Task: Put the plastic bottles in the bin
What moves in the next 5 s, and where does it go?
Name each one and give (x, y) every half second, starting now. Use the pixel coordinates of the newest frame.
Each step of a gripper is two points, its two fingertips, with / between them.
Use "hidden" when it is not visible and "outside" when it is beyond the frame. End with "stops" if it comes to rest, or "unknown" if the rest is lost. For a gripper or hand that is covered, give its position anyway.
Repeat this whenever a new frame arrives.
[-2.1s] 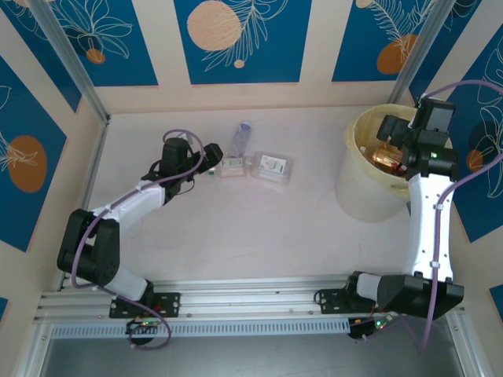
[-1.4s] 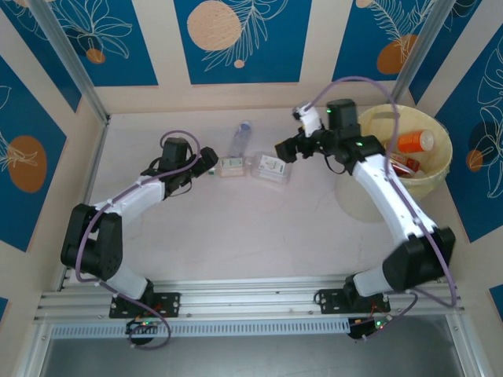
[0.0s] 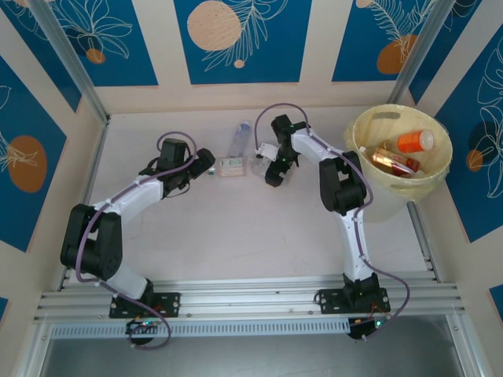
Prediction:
square clear bottle with white label: (270, 167) (275, 169) (279, 161) (299, 142) (339, 119) (395, 107) (395, 125) (380, 142) (375, 146) hidden (375, 146)
robot's left gripper: (190, 175)/(209, 159) (192, 178)/(211, 162) (194, 176)/(213, 161) (196, 175)/(215, 160) (205, 164)/(226, 153) (204, 163)/(225, 153) (198, 164)/(220, 154) (197, 164)/(219, 154) (199, 171)/(219, 157) (204, 182)/(213, 159) (208, 177)/(211, 156)
robot's right gripper: (272, 182)/(281, 162) (278, 188)/(288, 173) (278, 175)/(291, 159) (283, 161)/(299, 144) (322, 134)/(345, 126) (374, 118)/(396, 127) (375, 130)/(397, 145) (373, 123)/(397, 142) (353, 119)/(377, 132) (324, 130)/(354, 124) (312, 140)/(342, 130)

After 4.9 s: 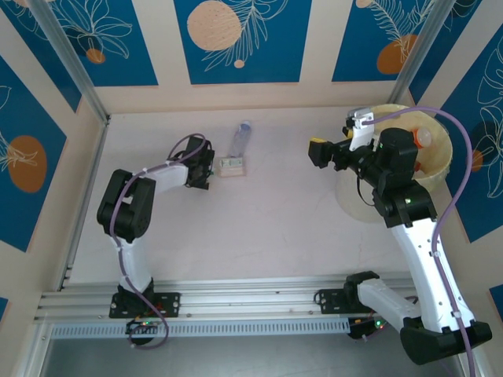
small clear bottle with green cap: (229, 167) (229, 167) (234, 164) (238, 162) (248, 157) (250, 153) (257, 151) (267, 151) (321, 150) (375, 148) (408, 156)
robot's left gripper: (206, 180)/(209, 158) (209, 173)/(210, 161) (202, 177)/(204, 169) (213, 153)/(219, 149) (249, 131)/(252, 132) (252, 127)/(255, 127) (253, 129)/(257, 129) (230, 127)/(246, 125) (209, 142)/(231, 136) (212, 141)/(234, 138) (210, 143)/(232, 141)
robot's right gripper: (312, 139)/(343, 129) (307, 146)/(337, 134) (299, 151)/(326, 137) (274, 162)/(297, 146) (239, 171)/(256, 155) (238, 158)/(249, 152) (240, 160)/(250, 155) (256, 161)/(267, 155) (341, 114)/(358, 115) (401, 130)/(419, 138) (400, 140)/(432, 155)

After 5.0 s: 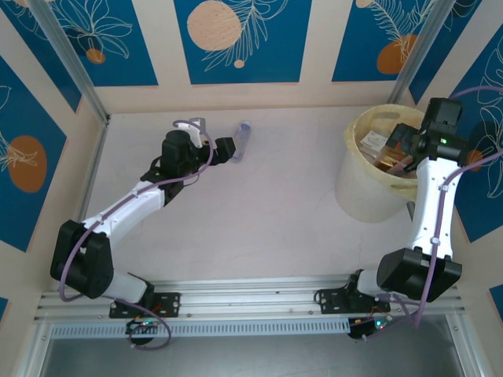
bluish bottle with white cap: (240, 141) (240, 141) (240, 141) (241, 142) (242, 142) (242, 144) (246, 139) (256, 127) (258, 131) (265, 136) (271, 139)
robot's left gripper: (209, 143)/(232, 141) (206, 147)/(229, 144) (216, 145)/(240, 144) (225, 144)/(247, 147) (235, 148)/(250, 152) (238, 152)/(247, 155) (238, 142)/(248, 145) (255, 142)/(262, 146) (260, 148)/(263, 153) (266, 154)/(268, 159) (268, 156)/(270, 163)
robot's right gripper: (400, 140)/(433, 155) (397, 127)/(432, 143) (349, 125)/(377, 130) (287, 142)/(312, 138) (292, 139)/(320, 137) (297, 140)/(325, 139) (296, 142)/(324, 142) (284, 134)/(304, 135) (261, 133)/(278, 133) (248, 130)/(260, 127) (254, 130)/(261, 128)

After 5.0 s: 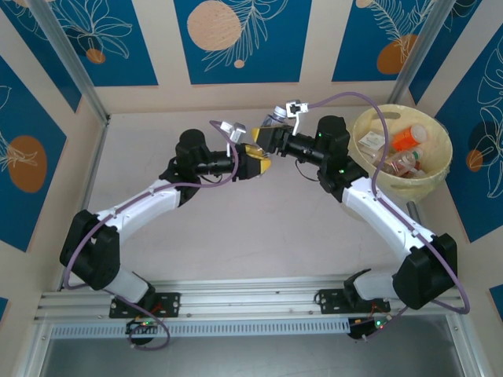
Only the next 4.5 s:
square clear bottle with white label: (376, 145) (376, 145) (376, 145) (376, 145) (376, 145) (376, 145) (376, 145) (381, 145) (392, 144) (394, 144)
small clear bottle with green cap: (402, 163) (402, 163) (402, 163) (402, 163) (403, 163) (403, 163) (404, 163) (409, 163) (418, 161) (420, 160)
bluish bottle with white cap: (269, 139) (310, 137) (405, 130) (386, 132) (380, 133) (380, 133) (381, 133) (384, 134) (392, 135) (394, 136)
bin with yellow liner: (392, 162) (392, 162) (392, 162) (392, 162) (392, 162) (392, 162) (392, 162) (397, 162) (407, 161) (409, 161)
robot's left gripper: (268, 156)/(270, 162) (248, 149)/(265, 159) (230, 149)/(254, 155) (229, 151)/(253, 157) (225, 152)/(250, 157) (206, 152)/(232, 153) (153, 157)/(181, 148) (127, 191)/(155, 185) (144, 188)/(171, 187) (143, 184)/(171, 182)
robot's right gripper: (254, 130)/(261, 128) (296, 125)/(308, 125) (406, 108)/(422, 113) (394, 110)/(403, 121) (396, 110)/(413, 135) (344, 116)/(370, 120) (286, 166)/(307, 154) (300, 166)/(324, 158) (311, 177)/(334, 173) (314, 173)/(338, 170)

